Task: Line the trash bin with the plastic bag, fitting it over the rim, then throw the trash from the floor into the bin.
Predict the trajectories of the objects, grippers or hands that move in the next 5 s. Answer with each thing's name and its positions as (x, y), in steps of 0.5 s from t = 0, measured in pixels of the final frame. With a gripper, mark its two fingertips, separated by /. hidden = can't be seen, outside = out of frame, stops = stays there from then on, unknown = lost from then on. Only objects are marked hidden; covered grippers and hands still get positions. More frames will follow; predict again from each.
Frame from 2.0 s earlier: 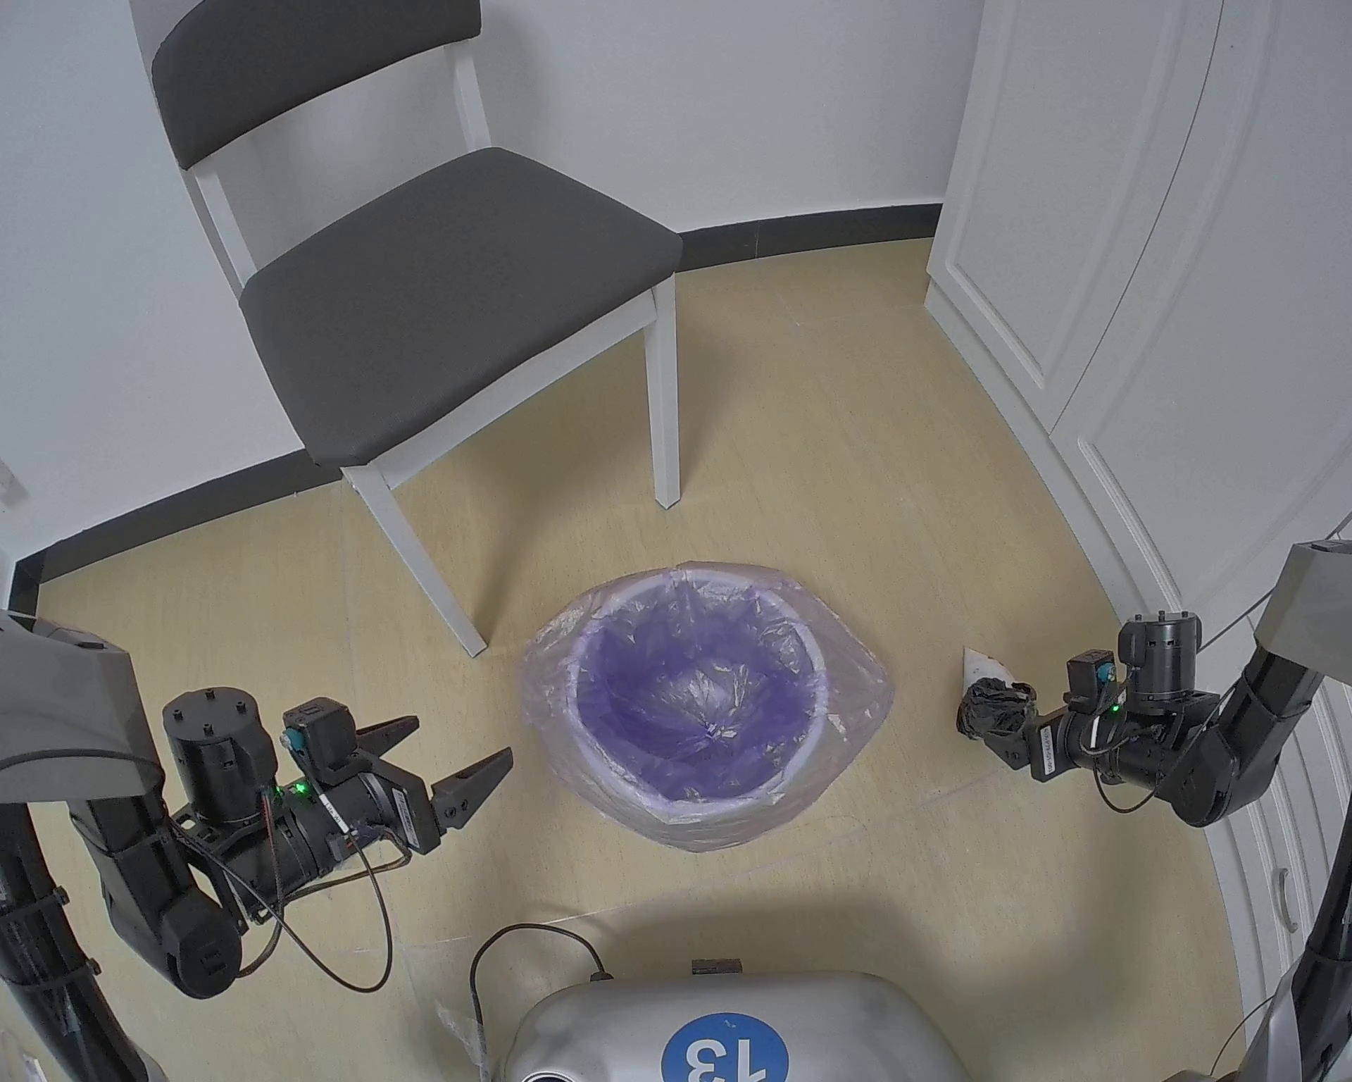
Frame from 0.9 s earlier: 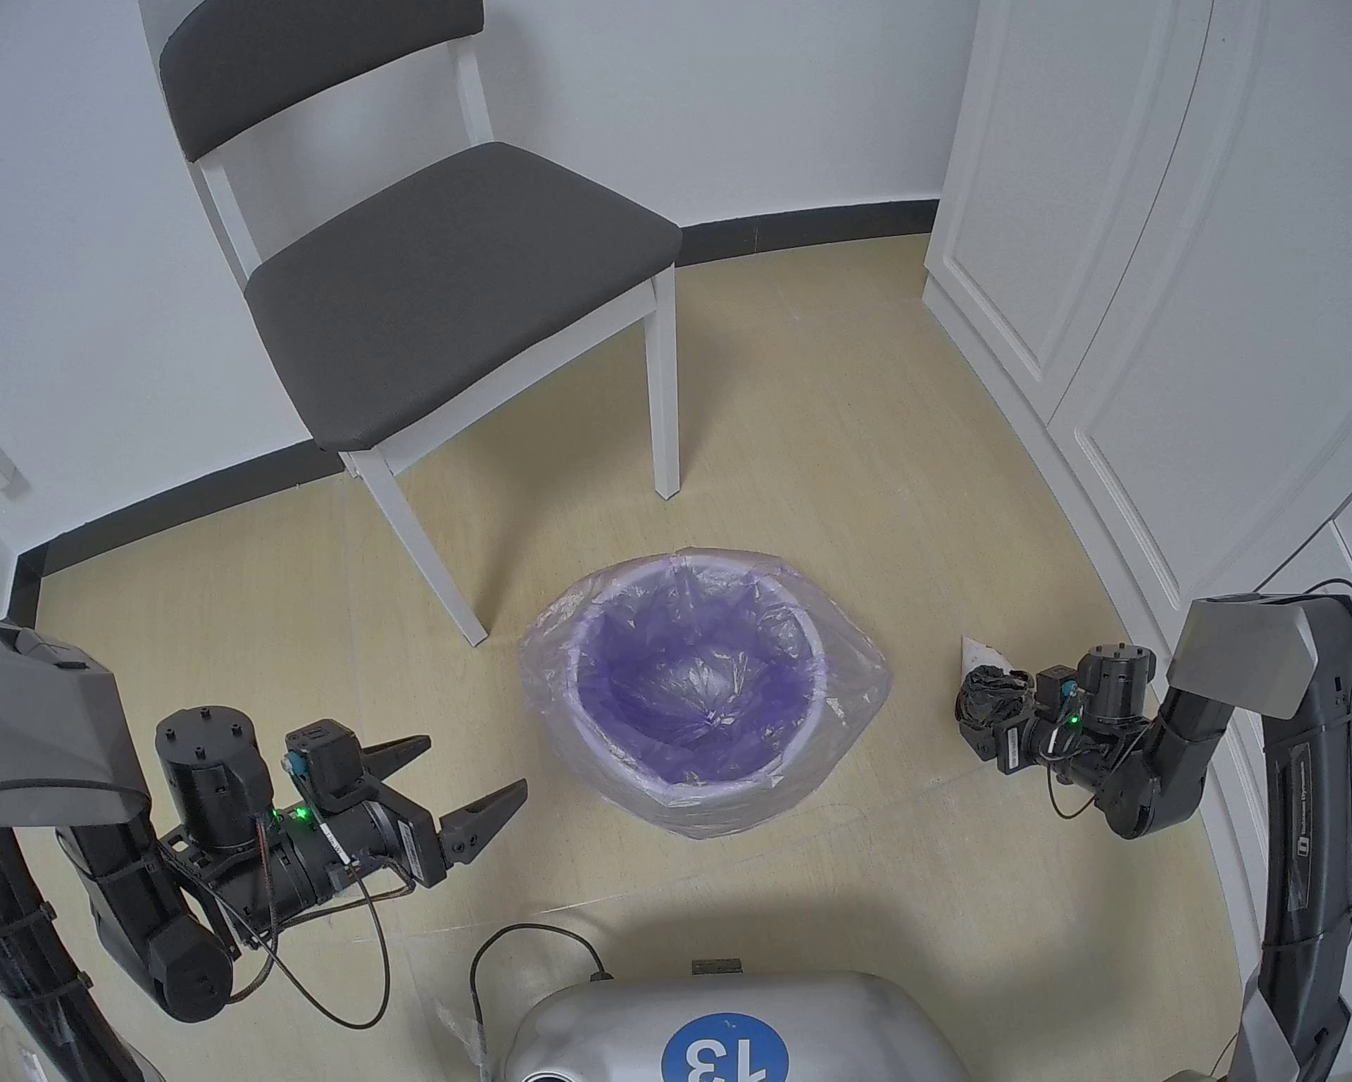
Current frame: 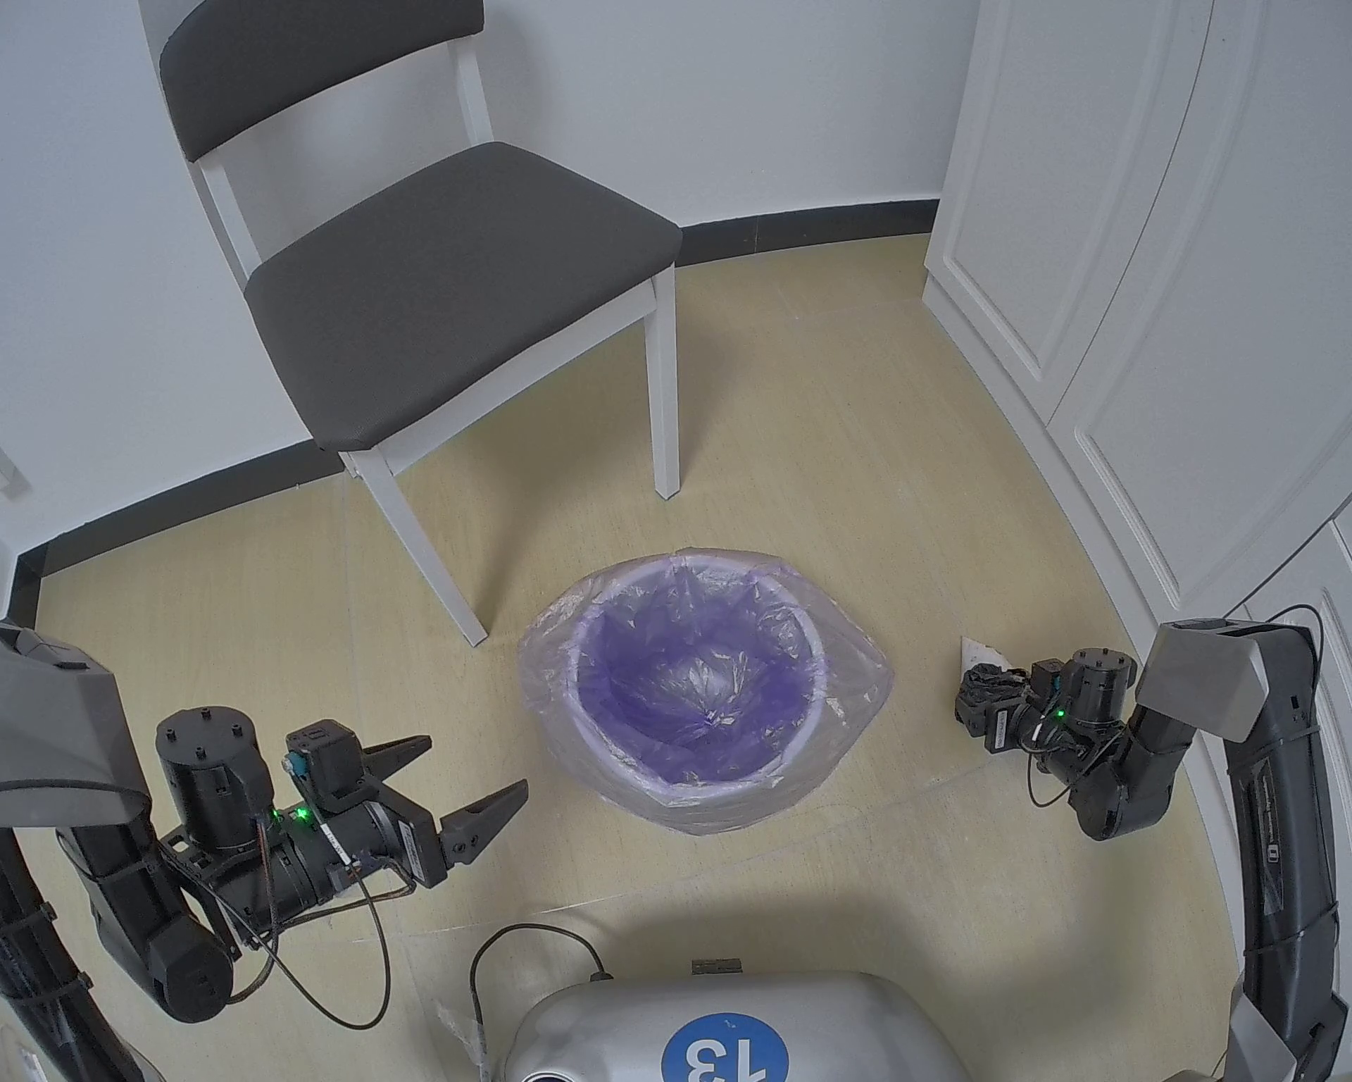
crumpled black plastic trash with white paper: (993, 691) (991, 691) (983, 689) (977, 691) (972, 700) (967, 710) (900, 544) (797, 477) (746, 539) (723, 624) (699, 678)
robot's left gripper: (433, 749)/(526, 797) (435, 748)/(527, 797) (448, 747)/(542, 802) (442, 737)/(538, 795) (447, 739)/(543, 799) (442, 740)/(539, 804) (435, 737)/(532, 803) (427, 726)/(525, 793) (420, 718)/(520, 788) (403, 705)/(502, 772) (393, 698)/(492, 763)
robot's right gripper: (959, 696)/(1029, 684) (975, 693)/(1018, 685) (994, 693)/(997, 693) (994, 671)/(997, 670) (988, 697)/(991, 696) (982, 688)/(985, 687) (894, 484)/(898, 483) (799, 415)/(804, 412) (767, 515)/(772, 512) (722, 591)/(726, 588) (698, 660)/(702, 657)

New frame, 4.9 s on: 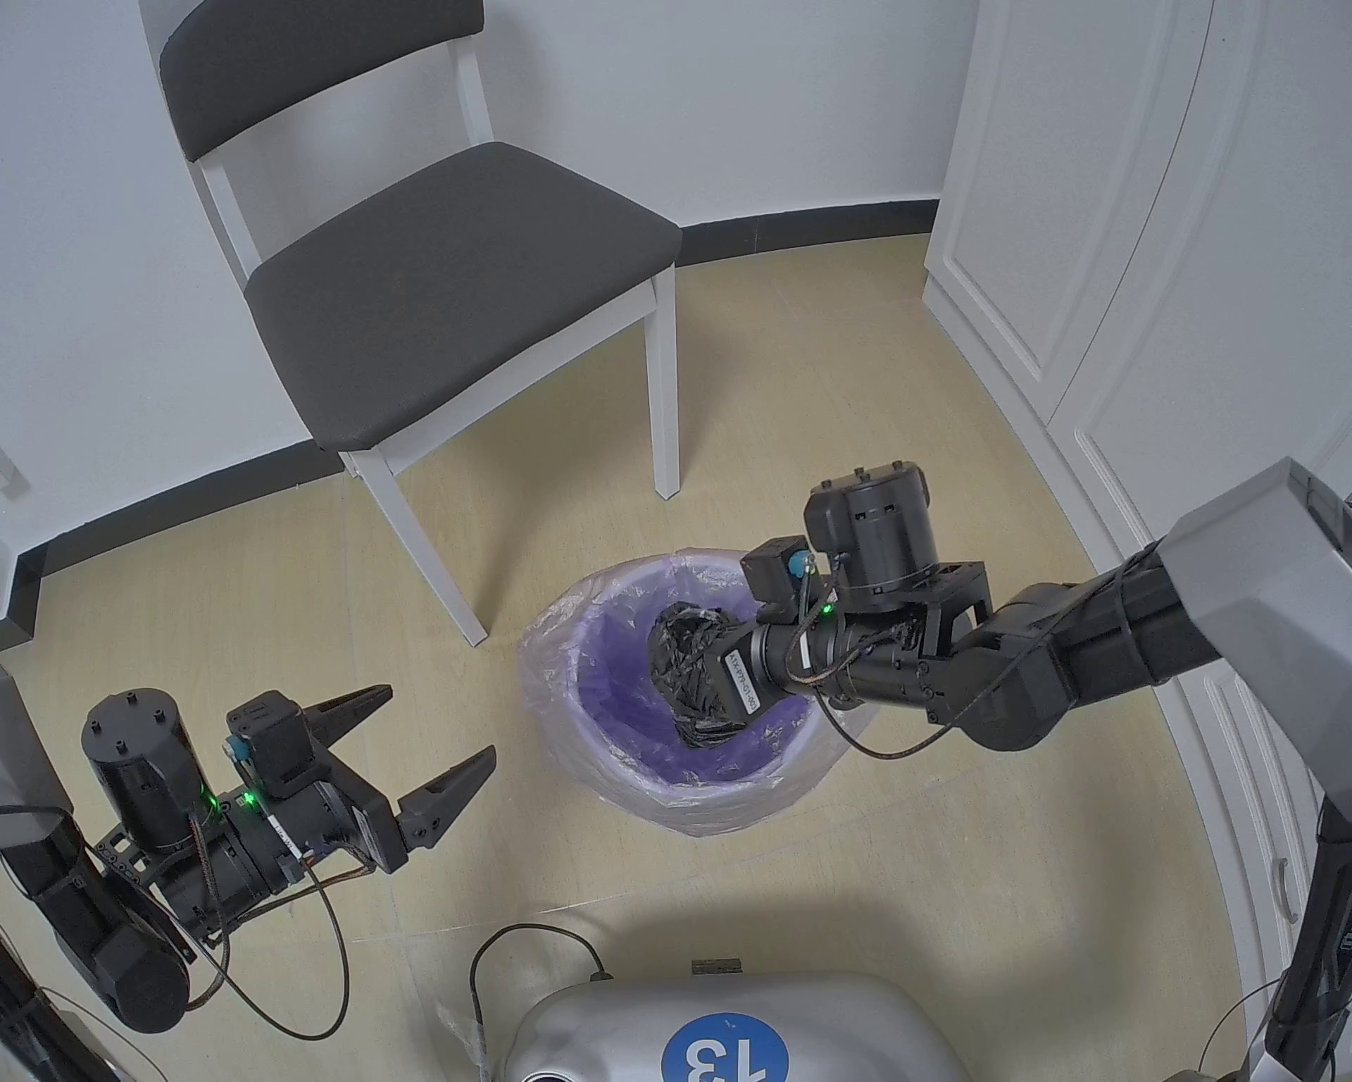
crumpled black plastic trash with white paper: (701, 672) (691, 704) (689, 714) (693, 716) (703, 699) (704, 708) (699, 744) stops
robot's left gripper: (394, 698)/(493, 764) (393, 700)/(492, 764) (393, 704)/(491, 767) (395, 708)/(493, 772) (389, 707)/(487, 772) (387, 704)/(485, 771) (406, 694)/(505, 741) (450, 608)/(543, 628) (460, 627)/(547, 641) (484, 649)/(566, 663) (489, 678)/(569, 694)
robot's right gripper: (701, 646)/(706, 644) (690, 681)/(694, 679) (693, 696)/(697, 694) (696, 702)/(700, 700) (715, 666)/(720, 664) (659, 676)/(752, 625) (769, 656)/(857, 595) (848, 655)/(933, 603) (857, 684)/(938, 641) (822, 683)/(900, 652) (811, 712)/(885, 680)

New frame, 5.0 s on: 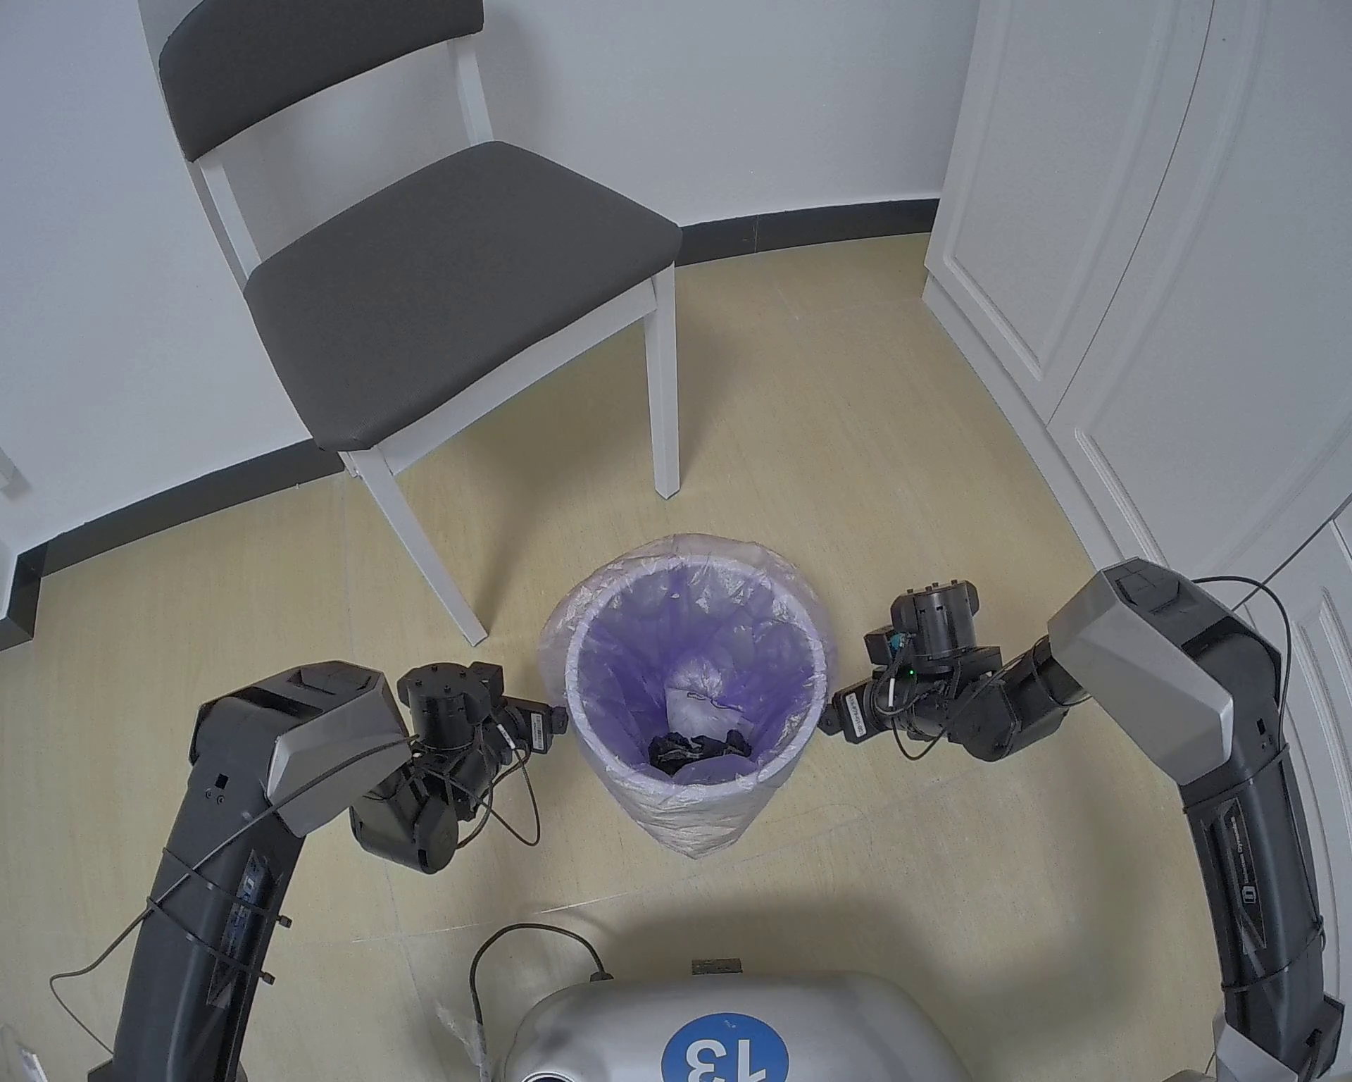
robot's left gripper: (489, 678)/(569, 694) (429, 691)/(516, 709) (405, 661)/(499, 675) (471, 643)/(557, 653) (496, 654)/(574, 661) (436, 653)/(516, 658) (420, 648)/(501, 655) (405, 641)/(491, 649) (389, 657)/(484, 675) (306, 702)/(411, 732) (202, 617)/(313, 639)
robot's right gripper: (811, 712)/(885, 680) (881, 713)/(959, 678) (946, 690)/(1031, 657) (978, 699)/(1062, 670) (937, 653)/(1020, 627) (846, 652)/(921, 636) (812, 681)/(883, 667) (833, 693)/(903, 681) (959, 670)/(1033, 650) (1076, 731)/(1155, 696) (1184, 640)/(1260, 620)

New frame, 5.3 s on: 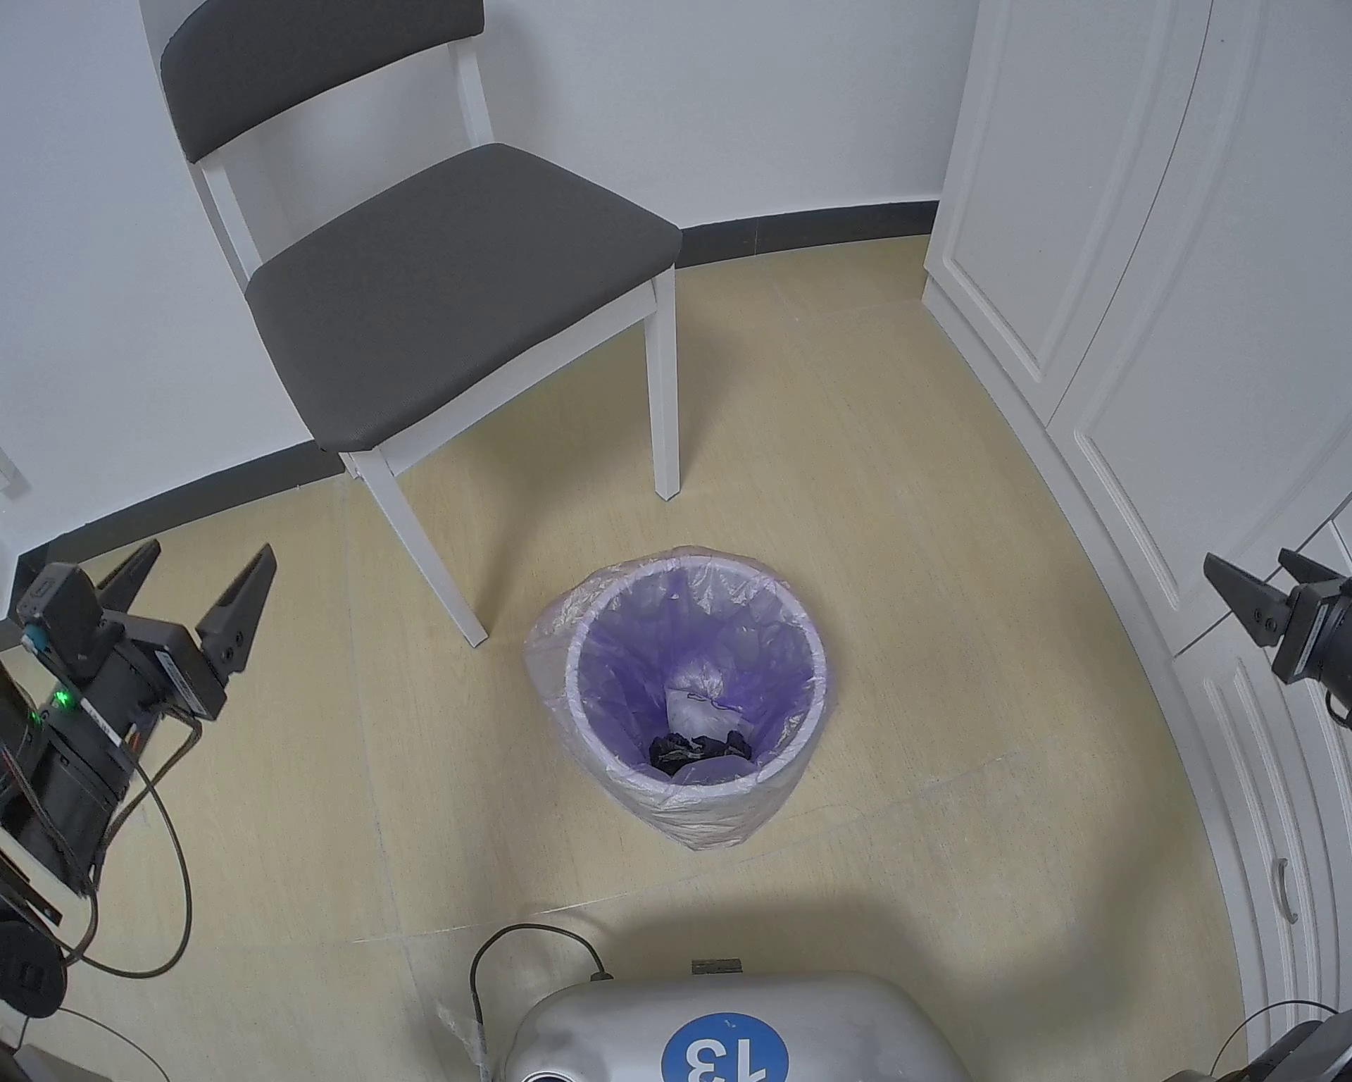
robot's left gripper: (155, 538)/(265, 549) (123, 421)/(230, 412) (85, 399)/(185, 394) (31, 411)/(120, 406) (35, 454)/(121, 456) (23, 487)/(104, 498) outside outside outside outside/(13, 875) (32, 893)/(118, 925)
robot's right gripper: (1216, 549)/(1285, 548) (1236, 370)/(1303, 392) (1261, 306)/(1326, 338) (1295, 369)/(1348, 389) (1318, 442)/outside (1321, 480)/outside outside outside outside outside outside

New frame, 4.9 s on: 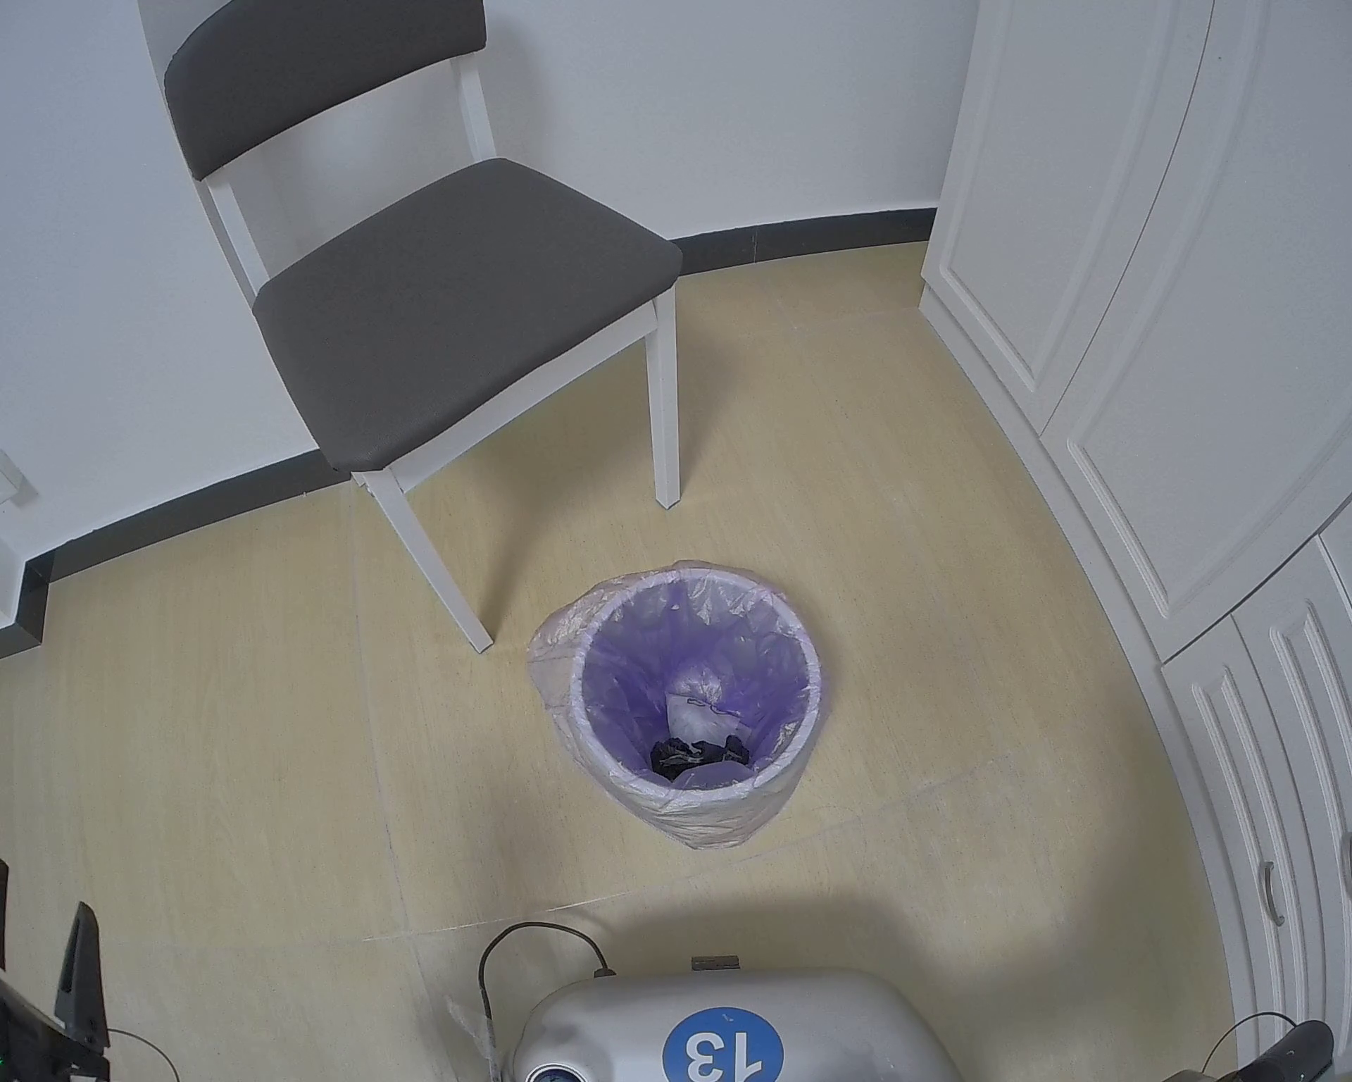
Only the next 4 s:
robot's left gripper: (16, 875)/(102, 917) (52, 910)/(136, 936) (78, 913)/(177, 966) stops
robot's right gripper: outside outside outside outside outside outside (1303, 877)/outside (1273, 909)/(1345, 859) (1272, 909)/(1344, 859)

